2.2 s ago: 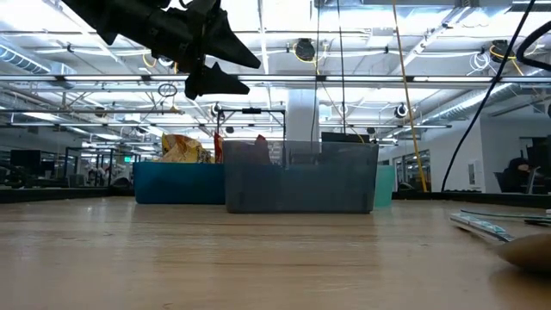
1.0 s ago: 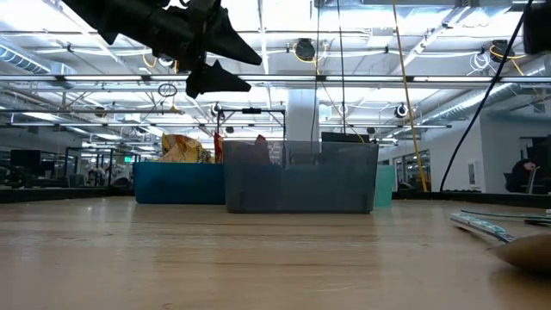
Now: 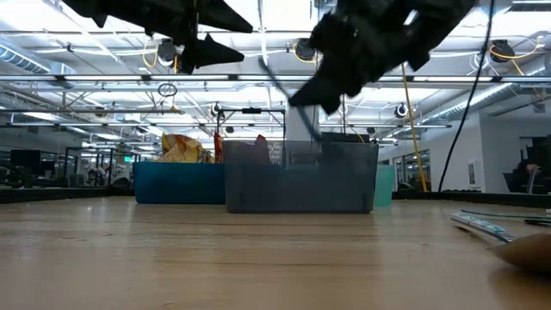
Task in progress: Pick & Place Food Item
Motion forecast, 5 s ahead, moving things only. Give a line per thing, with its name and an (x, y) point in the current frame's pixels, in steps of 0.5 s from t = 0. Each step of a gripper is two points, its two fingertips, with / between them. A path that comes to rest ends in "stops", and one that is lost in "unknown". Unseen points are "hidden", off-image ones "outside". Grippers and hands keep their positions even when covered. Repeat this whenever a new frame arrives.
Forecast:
dark metal spoon: (301, 115) (293, 151) hidden hidden hidden hidden hidden hidden hidden hidden hidden
white-handled utensil: hidden hidden hidden hidden hidden (546, 212) (543, 204) (524, 170) (439, 99) (354, 114) (315, 133)
robot's left gripper: (245, 59)/(253, 32) (244, 61)/(252, 38) (242, 65)/(251, 41) (241, 68)/(250, 45) stops
robot's right gripper: (305, 98)/(305, 98) (303, 141)/(302, 142) (311, 131)/(308, 134) (423, 97)/(412, 109) outside outside outside (519, 145)/(519, 146) (388, 31)/(388, 34) (318, 53)/(318, 54) (313, 103)/(312, 103)

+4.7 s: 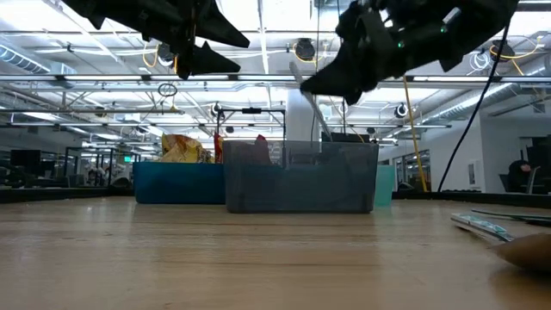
white-handled utensil: (320, 121) (312, 142) (303, 163) (294, 184) (296, 189) stops
iridescent spoon: (525, 217) (525, 217) (525, 217) (525, 217) (525, 217) (525, 217) (536, 220) (483, 154) (430, 87) (387, 32) (384, 25)
robot's left gripper: (241, 69)/(250, 46) (241, 69)/(249, 46) (240, 70)/(249, 47) (240, 71)/(249, 48) (240, 71)/(249, 47) (239, 72)/(249, 47) (239, 72)/(249, 46) (246, 67)/(256, 40) (308, 53)/(311, 18) (326, 50)/(320, 24) (324, 41)/(322, 34)
robot's right gripper: (314, 84)/(313, 85) (312, 104)/(312, 106) (313, 95)/(311, 99) (425, 57)/(402, 78) outside outside outside outside (481, 22)/(481, 22) (458, 15)/(458, 15) (460, 11)/(460, 11)

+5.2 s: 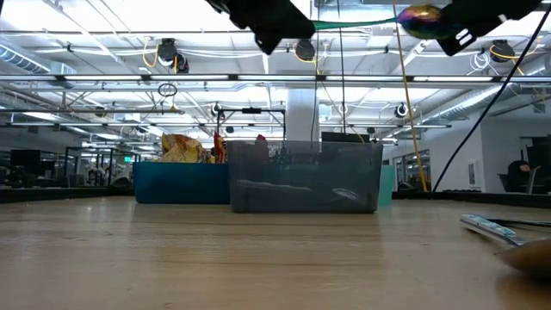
iridescent spoon: (383, 22) (332, 82) (305, 124) (310, 141) (307, 155) (300, 174) hidden hidden hidden hidden hidden
robot's left gripper: (313, 39)/(313, 38) (265, 67)/(265, 67) (270, 114)/(270, 113) (275, 126)/(275, 125) (274, 131)/(275, 130) (274, 131)/(275, 130) (265, 136)/(281, 126) (264, 136)/(283, 125) (264, 137)/(284, 124) (269, 132)/(292, 115) (272, 130)/(296, 111)
robot's right gripper: (455, 14)/(454, 14) outside/(446, 5) outside/(446, 1) (452, 6)/(447, 10) (451, 6)/(446, 10) (451, 5)/(446, 9) outside outside/(489, 19) outside outside outside

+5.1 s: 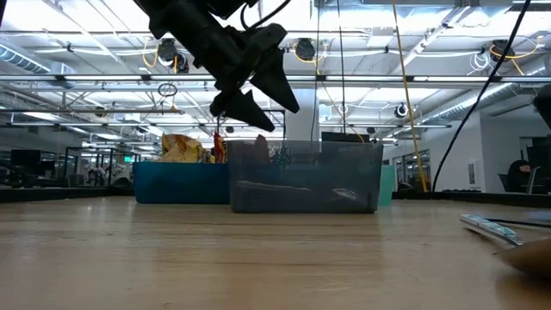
iridescent spoon: (544, 215) (536, 26) (433, 17) (396, 9) (390, 7) (383, 7) (356, 30) (316, 87) (302, 110) hidden hidden
robot's left gripper: (274, 129)/(297, 110) (283, 120)/(304, 101) (325, 59)/(337, 28) (348, 22)/outside (379, 47)/(400, 20) (387, 38)/(393, 32) (324, 40)/(324, 39) (262, 107)/(262, 107) (251, 127)/(252, 127) (267, 116)/(268, 115) (268, 115)/(269, 114)
robot's right gripper: outside outside outside outside outside outside outside (402, 9)/(401, 11) (401, 13)/(401, 14) (401, 13)/(400, 14) outside

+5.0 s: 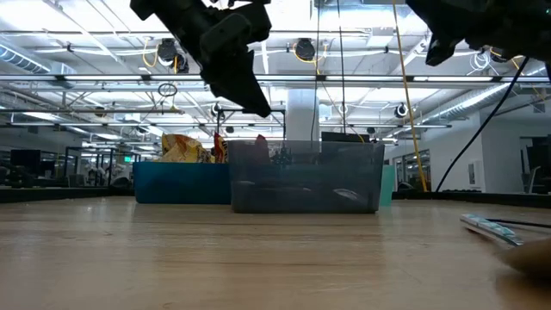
black spoon: (529, 224) (529, 224) (529, 224) (527, 223) (508, 198) (456, 149) (404, 100) (371, 72) (367, 76) (354, 84) (314, 112)
iridescent fork: hidden hidden hidden (498, 230) (486, 228) stops
spoon with patterned handle: (522, 245) (522, 245) (522, 245) (468, 243) (463, 243) stops
robot's left gripper: (268, 115)/(269, 114) (274, 110)/(275, 108) (274, 110)/(276, 108) (274, 110)/(276, 108) (274, 110)/(276, 108) (288, 95)/(291, 91) (309, 65)/(325, 35) (325, 70)/(341, 41) (331, 59)/(342, 37) (333, 48)/(333, 47) (294, 68)/(294, 68)
robot's right gripper: outside (507, 103)/(457, 111) outside/(525, 207) (538, 225)/(529, 224) (519, 183)/(518, 183) (456, 90)/(456, 90) (394, 78)/(394, 77) (379, 64)/(379, 64) (379, 64)/(379, 64) (382, 61)/(381, 60) (404, 24)/(404, 23)

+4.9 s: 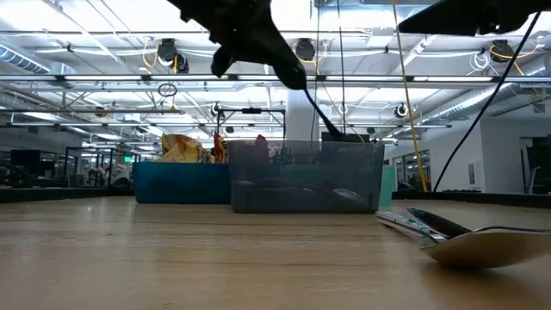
black spoon: (314, 105) (312, 138) (288, 189) hidden hidden hidden hidden hidden hidden hidden hidden
iridescent fork: (486, 228) (486, 228) (486, 228) (486, 228) (486, 228) (508, 227) (398, 97) (374, 88) (359, 83) (337, 87) (307, 113)
robot's left gripper: (298, 64)/(298, 64) (300, 100)/(300, 100) (289, 127)/(296, 121) (283, 130)/(299, 118) (284, 130)/(301, 116) (287, 126)/(304, 112) (318, 86)/(335, 62) (321, 77)/(338, 53) (319, 79)/(331, 64) (312, 75)/(312, 75) (265, 87)/(265, 87)
robot's right gripper: (403, 27)/(403, 26) (404, 23)/(404, 23) (408, 17)/(404, 18) (471, 106)/(432, 118) (509, 226)/(479, 221) (515, 218)/(514, 218) (398, 92)/(398, 92) (363, 84)/(363, 84) (360, 77)/(360, 77) (366, 69)/(367, 68) (386, 32)/(387, 31)

